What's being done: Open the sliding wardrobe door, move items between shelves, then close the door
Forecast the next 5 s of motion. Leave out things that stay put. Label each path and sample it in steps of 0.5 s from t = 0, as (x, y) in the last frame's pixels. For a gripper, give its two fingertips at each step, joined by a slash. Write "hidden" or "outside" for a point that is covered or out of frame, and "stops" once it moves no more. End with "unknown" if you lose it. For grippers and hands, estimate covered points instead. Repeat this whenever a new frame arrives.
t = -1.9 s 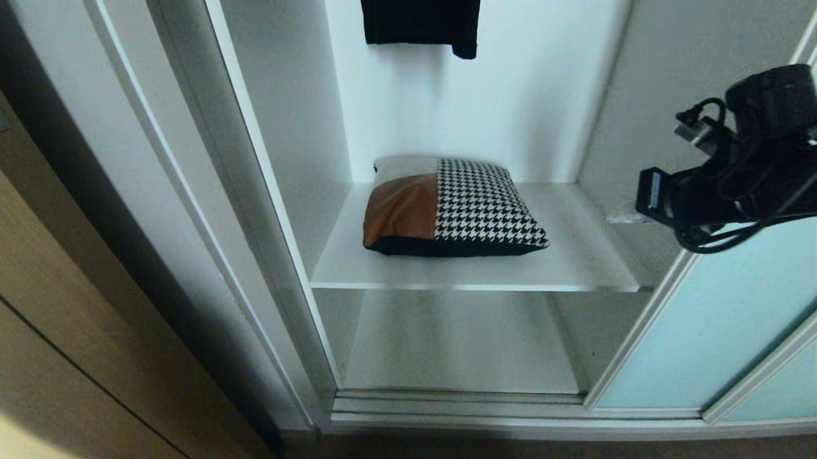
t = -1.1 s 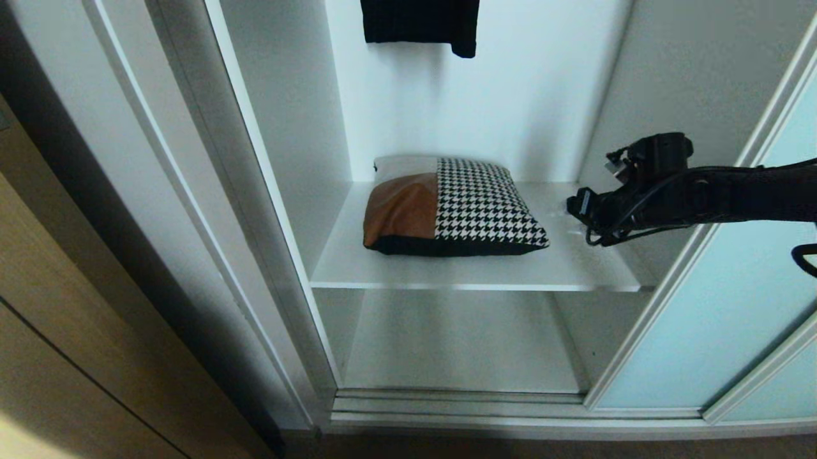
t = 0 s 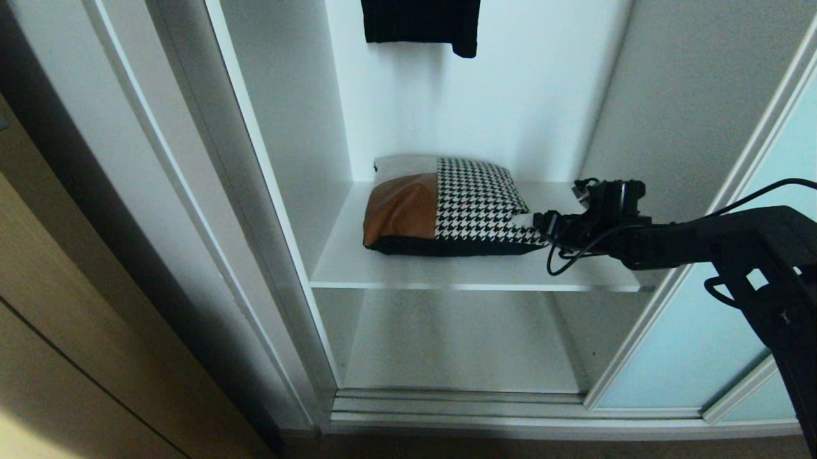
brown and houndstooth cushion: (451, 208) (451, 208) (454, 210) (457, 214) (480, 223) (491, 230) (503, 236) (512, 242) stops
robot's left gripper: outside outside outside outside outside outside outside outside (7, 407)/(8, 408) (228, 282)/(229, 283) (356, 275)/(363, 273)
robot's right gripper: (512, 214)/(536, 232) (512, 207)/(535, 225) (512, 218)/(522, 225) (527, 230)/(528, 231) (563, 224)/(564, 225) (579, 227)/(580, 228) (595, 236)/(596, 237) (607, 245)/(609, 246) (605, 251)/(606, 252) stops

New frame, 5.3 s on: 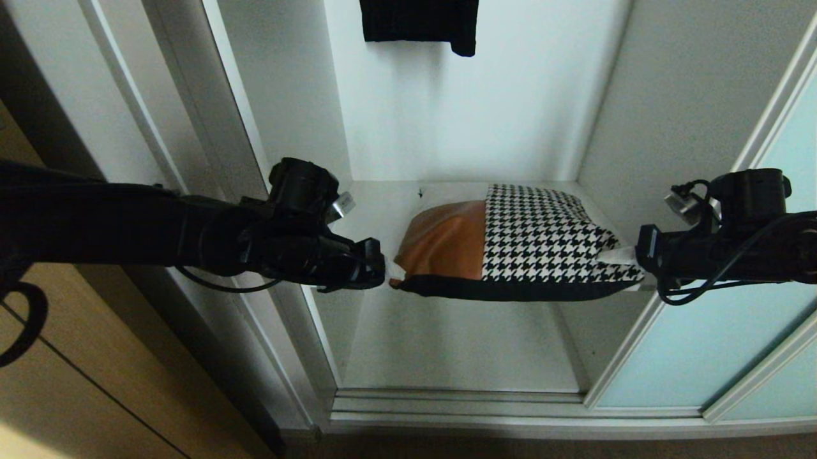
brown and houndstooth cushion: (512, 244) (512, 244) (512, 244) (512, 244) (509, 245) (510, 249) (519, 257) (527, 268) (539, 288) (552, 306) (558, 309)
robot's left gripper: (374, 277)/(399, 269) (391, 273)/(424, 262) (400, 260)/(435, 249) (401, 264)/(437, 253) (408, 259)/(416, 257) (411, 258)/(414, 257) (414, 250)/(417, 249) (407, 240)/(411, 239) (409, 249)/(413, 248) (398, 262)/(403, 261) (397, 260)/(402, 260)
robot's right gripper: (599, 252)/(600, 253) (601, 251)/(602, 252) (599, 253)/(600, 254) (598, 253)/(599, 254) (596, 256)/(598, 257) (598, 259)/(599, 260) (609, 257)/(610, 258) (630, 260)/(631, 261) (652, 268)/(653, 269) (679, 280)/(680, 281) (687, 274)/(688, 275)

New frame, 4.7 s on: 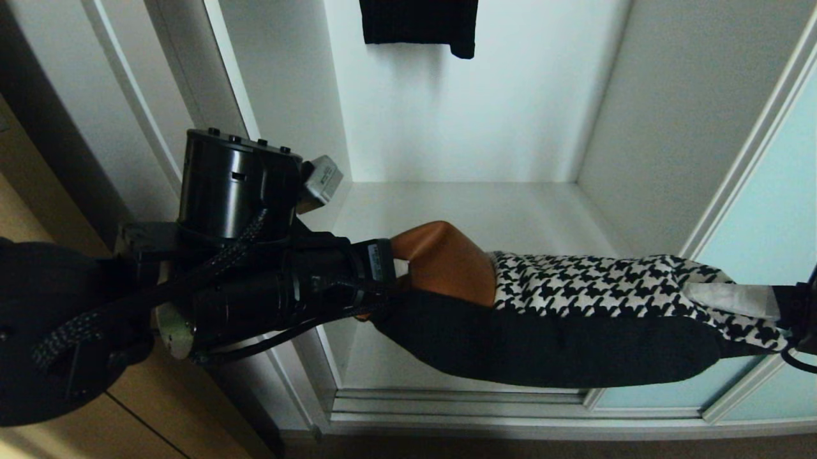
brown and houndstooth cushion: (557, 312) (558, 310) (558, 313) (557, 316) (555, 318) (554, 322) (552, 327) (544, 328) (534, 325) (528, 321) (522, 316)
robot's left gripper: (397, 262)/(402, 261) (397, 258)/(402, 257) (397, 260)/(401, 259) (395, 260)/(400, 259) (392, 266)/(397, 265) (390, 269)/(395, 268) (388, 278)/(393, 277) (390, 285)/(394, 284) (389, 289)/(394, 289) (392, 291)/(397, 291) (395, 298)/(399, 298)
robot's right gripper: (684, 278)/(684, 279) (688, 274)/(689, 275) (688, 278)/(689, 279) (690, 279)/(691, 280) (686, 289)/(686, 290) (684, 291)/(684, 292) (678, 292)/(678, 293) (666, 291)/(666, 292) (650, 287)/(651, 288) (639, 281)/(639, 282) (631, 272)/(632, 273)

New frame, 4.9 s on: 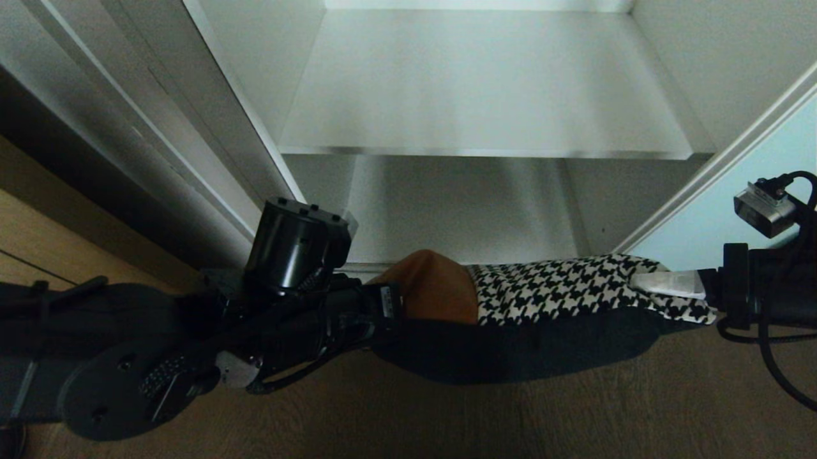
brown and houndstooth cushion: (522, 316) (520, 312) (518, 308) (504, 284) (487, 252) (483, 223) (487, 198) (473, 239) (468, 248) (472, 221) (473, 195)
robot's left gripper: (394, 299)/(399, 298) (397, 300)/(401, 300) (397, 303)/(401, 302) (389, 294)/(393, 293) (390, 242)/(394, 241) (378, 194)/(382, 193) (376, 171)/(380, 170) (382, 243)/(385, 242) (381, 286)/(384, 285) (382, 244)/(385, 243) (378, 159)/(381, 158)
robot's right gripper: (632, 273)/(633, 274) (624, 270)/(625, 271) (622, 270)/(623, 271) (602, 266)/(603, 267) (574, 220)/(575, 221) (584, 184)/(585, 185) (597, 173)/(598, 174) (551, 244)/(552, 245) (539, 270)/(540, 271) (549, 244)/(550, 245) (562, 178)/(563, 178)

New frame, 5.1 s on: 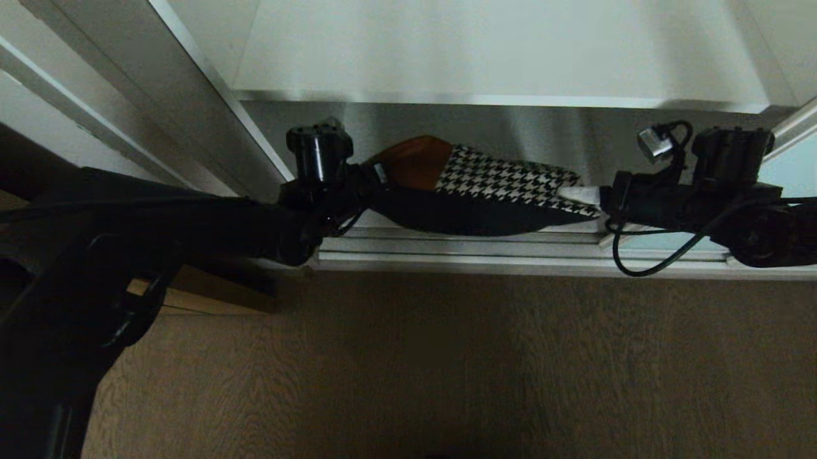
brown and houndstooth cushion: (472, 189) (460, 216) (453, 220) (454, 214) (451, 215) (453, 212) (456, 210) (455, 213) (452, 210) stops
robot's left gripper: (379, 173)/(382, 172) (383, 259)/(386, 258) (373, 266)/(375, 266) (369, 260)/(372, 259) (369, 263)/(371, 263) (371, 254)/(373, 254) (371, 247)/(374, 246) (371, 249)/(374, 249) (364, 240)/(367, 240) (362, 236)/(364, 235) (376, 238)/(379, 238)
robot's right gripper: (559, 186)/(560, 187) (540, 243)/(541, 244) (534, 254)/(535, 254) (534, 250)/(535, 250) (534, 250)/(535, 250) (536, 252)/(537, 253) (537, 258)/(537, 258) (537, 260)/(538, 260) (536, 262)/(536, 262) (537, 249)/(537, 249) (540, 241)/(541, 241)

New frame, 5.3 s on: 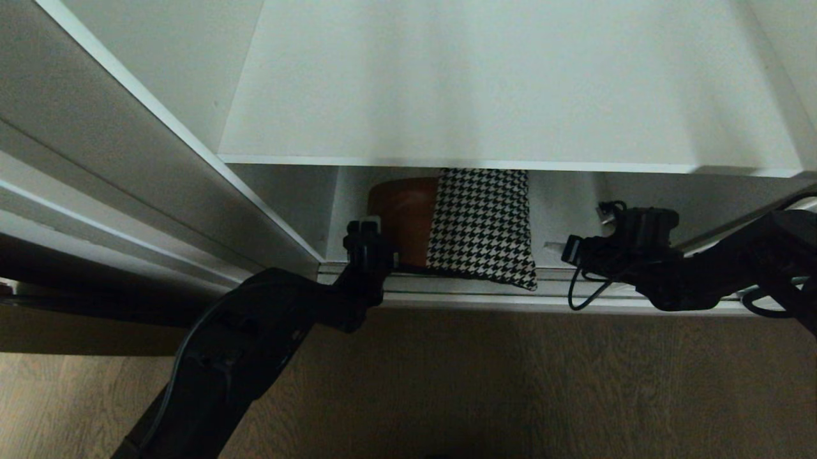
robot's left gripper: (378, 244)/(381, 244) (379, 247)/(382, 247) (378, 250)/(381, 250) (379, 252)/(382, 252) (379, 252)/(382, 253) (378, 250)/(381, 250) (377, 242)/(380, 242) (375, 232)/(377, 232) (369, 232)/(374, 232) (353, 222)/(382, 219) (354, 229)/(393, 224)
robot's right gripper: (544, 243)/(544, 243) (549, 242)/(549, 243) (552, 244)/(553, 244) (553, 246)/(554, 246) (542, 258)/(543, 258) (512, 288)/(512, 288) (498, 299)/(499, 299) (487, 286)/(487, 286) stops

